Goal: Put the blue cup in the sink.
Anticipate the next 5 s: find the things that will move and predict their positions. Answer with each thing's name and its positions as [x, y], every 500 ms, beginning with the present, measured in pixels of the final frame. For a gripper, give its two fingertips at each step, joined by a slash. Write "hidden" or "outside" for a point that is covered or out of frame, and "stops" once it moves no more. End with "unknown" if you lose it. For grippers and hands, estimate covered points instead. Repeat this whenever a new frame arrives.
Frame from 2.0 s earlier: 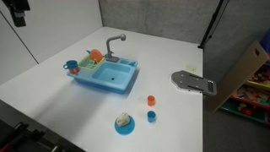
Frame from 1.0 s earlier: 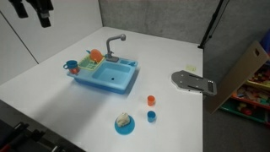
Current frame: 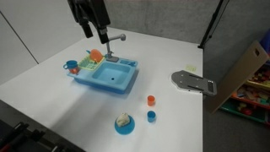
gripper: [105, 43]/[91, 38] [116, 62]/[104, 53] [118, 83]/[109, 71] [120, 96]/[111, 83] [120, 97]/[111, 84] [129, 106]/[121, 92] [140, 109]/[132, 95] [149, 116]/[142, 101] [153, 122]/[147, 107] [155, 124]/[149, 108] [155, 122]/[149, 107]

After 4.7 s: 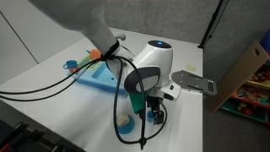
small blue cup: [151, 117] [151, 117] [151, 117] [149, 114] [144, 104] [135, 91] [127, 79] [120, 75] [118, 75] [110, 68] [107, 67]
gripper: [156, 123]/[149, 108] [155, 122]/[149, 107] [154, 122]/[149, 110] [153, 118]/[150, 111] [149, 106]/[146, 101] [142, 91]/[138, 86] [131, 79]/[127, 76] [123, 76]/[118, 72] [122, 76]/[117, 72] [114, 68]/[109, 66] [111, 67]/[106, 65]

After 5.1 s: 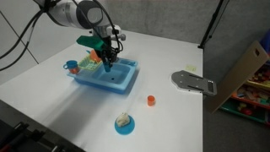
small blue cup: [107, 67] [110, 69] [112, 73] [113, 74] stops
gripper: [111, 67]/[106, 65] [113, 69]/[108, 68] [116, 73]/[110, 72] [116, 75]/[111, 73] [117, 75]/[112, 74] [117, 76]/[112, 74] [118, 76]/[111, 74] [121, 75]/[109, 72] [121, 72]/[109, 68] [119, 65]/[107, 62] [113, 60]/[100, 57]

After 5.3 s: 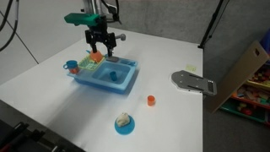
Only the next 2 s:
gripper: [110, 56]/[96, 53] [101, 43]/[86, 41] [89, 20]/[72, 20] outside outside

